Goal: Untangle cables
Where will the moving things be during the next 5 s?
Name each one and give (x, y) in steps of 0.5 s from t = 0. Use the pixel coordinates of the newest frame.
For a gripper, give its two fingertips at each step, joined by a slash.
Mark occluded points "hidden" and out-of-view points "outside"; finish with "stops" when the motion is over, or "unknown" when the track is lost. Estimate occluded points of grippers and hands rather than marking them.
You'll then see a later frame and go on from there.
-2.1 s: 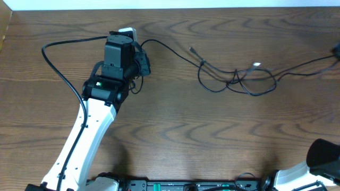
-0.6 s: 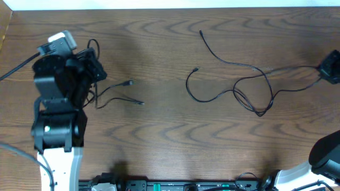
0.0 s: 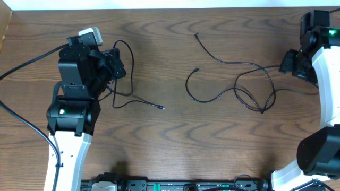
short black USB cable: (129, 83) (129, 83) (129, 83) (130, 85) (131, 86) (131, 87) (132, 87) (132, 88) (132, 88) (143, 94) (161, 106)
long black cable: (251, 84) (251, 84) (251, 84) (251, 84) (251, 84) (250, 85) (243, 82) (232, 51) (266, 36) hidden hidden
robot's left gripper: (116, 51)/(117, 50) (116, 51)/(118, 50) (117, 51)/(119, 50) (119, 53)/(121, 53) (120, 56)/(121, 56) (120, 59)/(122, 58) (120, 62)/(122, 61) (121, 62)/(122, 61) (120, 62)/(123, 61) (127, 61)/(130, 60) (143, 62)/(146, 62)
robot's right gripper: (286, 71)/(306, 77) (254, 84)/(278, 83) (236, 98)/(258, 93) (229, 103)/(247, 100) (229, 103)/(246, 101) (229, 106)/(245, 104) (230, 105)/(230, 105) (221, 37)/(221, 37) outside outside outside

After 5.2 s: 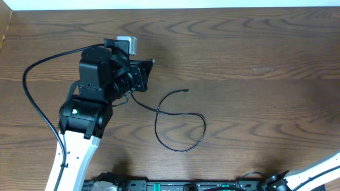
robot's left gripper: (148, 62)/(152, 63) (157, 64)/(160, 64) (157, 66)/(160, 66) (152, 66)/(158, 67) (131, 70)/(138, 70) (122, 73)/(133, 71) (127, 78)/(138, 77) stops
robot's right gripper: outside outside outside outside (240, 63)/(265, 66) (204, 91)/(229, 89) (191, 108)/(215, 103) (189, 129)/(212, 122) (185, 133)/(207, 127) (187, 134)/(205, 132) (191, 136)/(202, 135)

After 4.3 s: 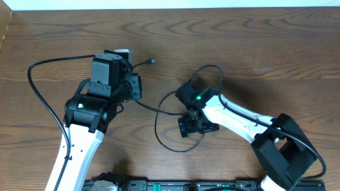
short black USB cable: (168, 110) (166, 112) (165, 114) (197, 96) (271, 75) (330, 57) hidden (333, 60) stops
robot's left gripper: (129, 79)/(139, 78) (129, 79)/(140, 79) (128, 79)/(139, 79) (129, 80)/(139, 80) (130, 78)/(141, 78) (131, 77)/(141, 78) (139, 79)/(150, 80) (153, 80)/(164, 82) (153, 80)/(164, 83) (152, 82)/(163, 84) (148, 77)/(162, 80)
robot's right gripper: (184, 134)/(205, 130) (189, 135)/(202, 133) (196, 136)/(196, 136) (227, 70)/(227, 70) outside outside outside outside outside outside outside

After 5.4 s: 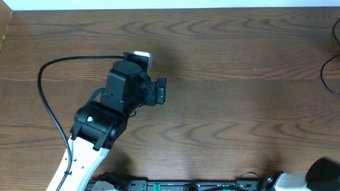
robot's left gripper: (137, 75)/(165, 80) (112, 77)/(144, 78) (92, 90)/(124, 85) (90, 124)/(118, 117) (90, 134)/(117, 126) (90, 134)/(117, 126) (90, 134)/(117, 126) (85, 137)/(111, 126) (79, 143)/(100, 126) (81, 128)/(100, 112) (80, 117)/(98, 104)
robot's right gripper: outside (298, 60)/(334, 72) (276, 87)/(310, 95) (280, 121)/(314, 131) (281, 127)/(310, 141) (278, 131)/(306, 145) (275, 140)/(302, 156) stops

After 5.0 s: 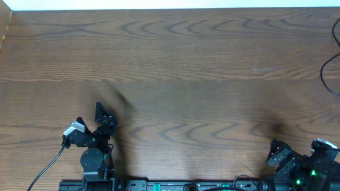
robot's left gripper: (80, 117)/(98, 104) (80, 116)/(102, 104) (78, 115)/(104, 105) (77, 115)/(104, 106) (77, 115)/(104, 106) (85, 112)/(112, 105) (89, 110)/(116, 106) stops
robot's right gripper: (274, 140)/(302, 156) (274, 140)/(302, 156) (274, 140)/(302, 156) (274, 140)/(302, 156) (274, 140)/(302, 156) (274, 140)/(302, 156) (274, 140)/(302, 156) (274, 140)/(302, 156) (278, 117)/(309, 125) (261, 115)/(293, 115) (252, 109)/(283, 105)

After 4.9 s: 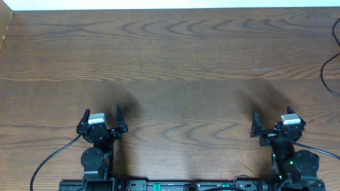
robot's right gripper: (254, 111)/(285, 107) (249, 109)/(279, 103) (258, 106)/(289, 106) (261, 104)/(289, 108) (258, 105)/(288, 107) stops

